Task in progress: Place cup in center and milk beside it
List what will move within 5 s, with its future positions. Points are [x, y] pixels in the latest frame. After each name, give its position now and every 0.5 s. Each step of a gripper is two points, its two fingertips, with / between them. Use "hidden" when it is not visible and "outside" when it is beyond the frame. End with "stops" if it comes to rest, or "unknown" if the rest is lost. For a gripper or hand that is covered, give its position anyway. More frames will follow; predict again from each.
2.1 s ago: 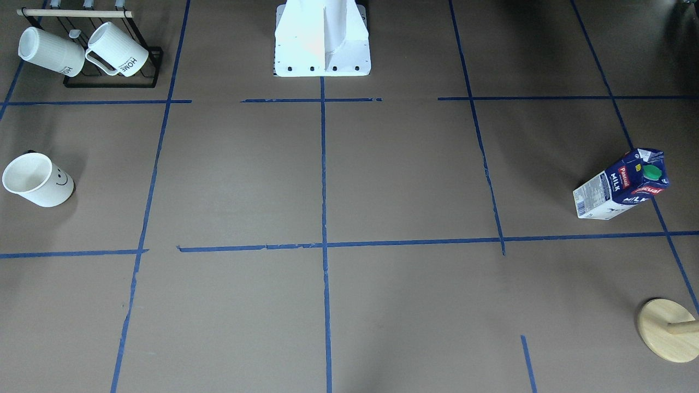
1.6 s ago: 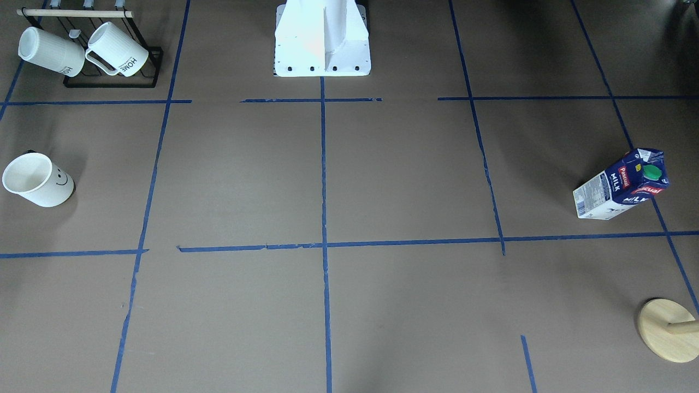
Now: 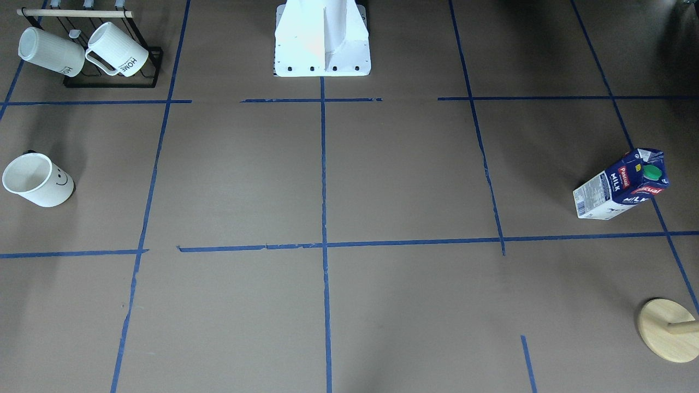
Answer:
white cup with dark handle: [38, 180] [38, 180] [40, 180] [44, 179] [54, 178] [189, 171] [300, 206] [325, 216] [328, 217] stops
robot's left gripper: outside outside outside outside outside outside outside outside outside outside/[675, 173] [674, 176]/[632, 175]
robot's right gripper: outside [18, 176]/outside [29, 175]/outside [34, 179]/outside [36, 179]/[31, 180] [173, 174]/[170, 175] [296, 211]/[293, 211] [311, 217]/[308, 217] [325, 211]/[297, 211] [240, 201]/[201, 202] [208, 200]/[170, 203]

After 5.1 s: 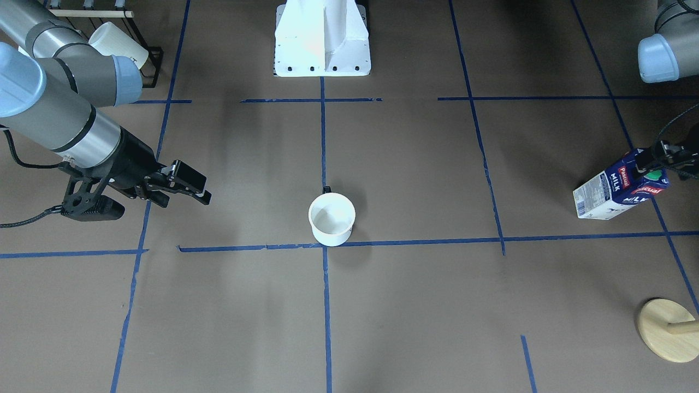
blue and white milk carton: [620, 186] [619, 187] [609, 188] [578, 191] [505, 194] [427, 197] [377, 198] stops
robot's left gripper: [675, 177]/[632, 176] [660, 179]/[618, 178] [636, 181]/[606, 180] [606, 180]/[585, 179] [445, 169]/[425, 172] [396, 186]/[376, 189] [389, 192]/[369, 194] [416, 181]/[370, 184] [547, 166]/[495, 163] outside/[662, 162] outside
robot's right gripper: [207, 200]/[169, 203] [206, 199]/[168, 202] [205, 196]/[167, 200] [203, 191]/[166, 195] [183, 193]/[146, 197] [177, 193]/[140, 196] [177, 193]/[139, 196] [176, 193]/[139, 196] [100, 199]/[60, 205] outside outside

